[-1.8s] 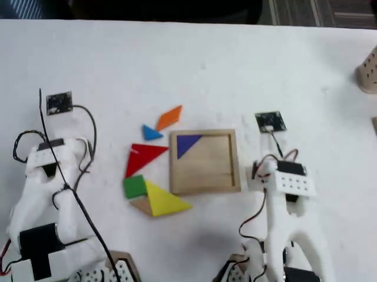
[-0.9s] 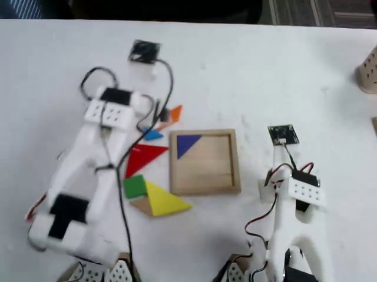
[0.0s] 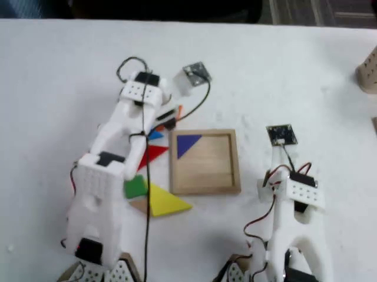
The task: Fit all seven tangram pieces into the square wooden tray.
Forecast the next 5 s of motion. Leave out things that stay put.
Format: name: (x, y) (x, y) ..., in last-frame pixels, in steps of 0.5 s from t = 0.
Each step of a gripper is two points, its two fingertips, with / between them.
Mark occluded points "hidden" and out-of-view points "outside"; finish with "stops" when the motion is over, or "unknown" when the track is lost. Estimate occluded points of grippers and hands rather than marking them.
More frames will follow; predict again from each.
orange parallelogram: (169, 118) (169, 118) (161, 118) (148, 119) (135, 119) (158, 138) (181, 156) (190, 163) stops
left gripper: (163, 113)/(172, 127) (164, 113)/(171, 125) (158, 113)/(165, 123) (146, 115)/(156, 120) (135, 116)/(147, 118) (158, 135)/(174, 139) (182, 153)/(201, 161) (171, 160)/(192, 167) (129, 161)/(150, 162) (91, 165)/(105, 161) (82, 167)/(88, 165)
right gripper: (260, 187)/(266, 187) (260, 187)/(266, 187) (260, 187)/(266, 187) (260, 187)/(266, 187) (260, 187)/(266, 187) (260, 187)/(266, 187) (260, 187)/(266, 187) (260, 187)/(266, 187) (258, 184)/(263, 184) (238, 178)/(243, 177) (200, 180)/(205, 178)

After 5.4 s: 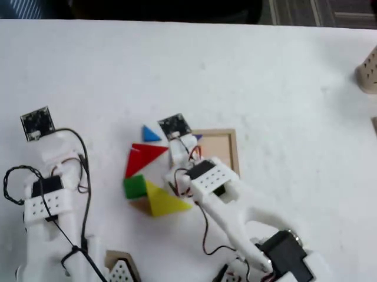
orange parallelogram: (191, 163) (203, 157) (207, 156) (207, 156) (210, 153) (214, 150) (214, 150) (210, 154) (208, 155) (207, 152) (207, 147)
right gripper: (171, 189)/(176, 186) (192, 177)/(197, 175) (214, 168)/(219, 167) (201, 182)/(206, 180) (203, 176)/(209, 175) (214, 163)/(219, 161) (215, 151)/(220, 150) (208, 147)/(214, 145) (205, 163)/(210, 161) (205, 168)/(210, 166) (208, 150)/(213, 148)

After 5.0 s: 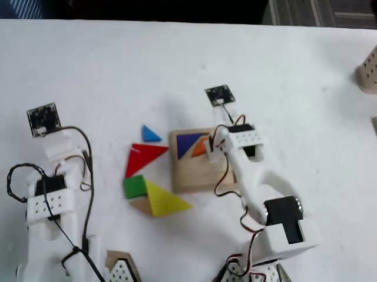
orange parallelogram: (207, 147) (206, 144) (207, 139) stops
left gripper: (84, 163)/(90, 162) (84, 163)/(90, 162) (84, 163)/(90, 162) (90, 165)/(96, 163) (97, 167)/(103, 165) (108, 168)/(114, 167) (128, 159)/(136, 157) (139, 143)/(151, 137) (142, 141)/(162, 130) (144, 139)/(169, 128) (145, 137)/(166, 130)
right gripper: (208, 150)/(213, 148) (203, 150)/(209, 148) (201, 149)/(206, 147) (207, 155)/(213, 153) (216, 162)/(221, 161) (223, 169)/(229, 167) (224, 169)/(229, 167) (223, 169)/(228, 168) (221, 170)/(227, 169) stops

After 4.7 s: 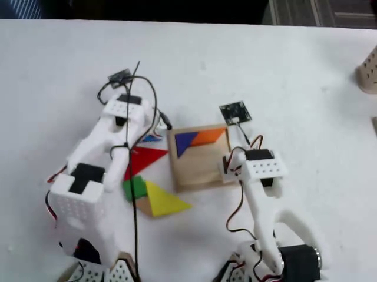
small blue triangle: (150, 136) (151, 139) (150, 140) (149, 141) (154, 148) hidden hidden (188, 172) hidden hidden hidden
left gripper: (143, 137)/(170, 127) (145, 137)/(163, 132) (145, 136)/(161, 134) (144, 138)/(158, 136) (149, 145)/(163, 145) (164, 155)/(180, 158) (183, 164)/(203, 172) (187, 168)/(201, 174) (192, 175)/(199, 178) (199, 178)/(205, 183) (199, 176)/(205, 181)
right gripper: (221, 170)/(227, 169) (219, 170)/(224, 169) (219, 170)/(224, 169) (219, 170)/(224, 169) (222, 169)/(228, 168) (227, 168)/(232, 167) (231, 167)/(236, 166) stops

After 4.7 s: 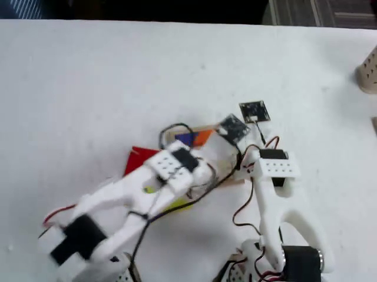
left gripper: (201, 178)/(206, 183) (199, 175)/(204, 180) (196, 173)/(202, 177) (194, 170)/(200, 174) (196, 175)/(202, 177) (191, 173)/(197, 175) (189, 171)/(195, 173) (187, 169)/(193, 171) (185, 167)/(191, 169) (174, 163)/(180, 165) (131, 160)/(137, 161)

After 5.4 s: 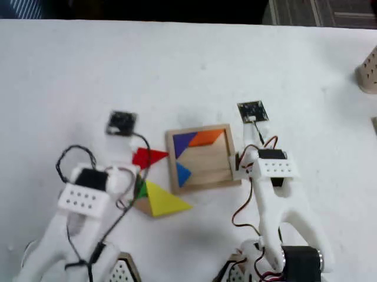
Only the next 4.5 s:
large red triangle: (141, 160) (141, 160) (141, 160) (141, 156) (141, 153) (141, 150) (141, 150) (141, 150) (140, 146) (138, 139)
green square: (135, 188) hidden hidden hidden hidden (132, 175) hidden hidden (128, 168) (123, 157)
large yellow triangle: (164, 201) (164, 201) (164, 199) (164, 192) (163, 184) (163, 179) (163, 179) (163, 178) (163, 176) (163, 175)
small tan triangle: (143, 205) hidden hidden hidden hidden (131, 191) (131, 191) (131, 191) (130, 189) (129, 184)
left gripper: (132, 186)/(138, 187) (140, 199)/(147, 203) (146, 208)/(152, 213) (140, 199)/(146, 202) (133, 189)/(140, 190) (130, 183)/(144, 181) (128, 182)/(152, 181) (127, 184)/(147, 186) (123, 181)/(142, 182) (112, 173)/(130, 170)

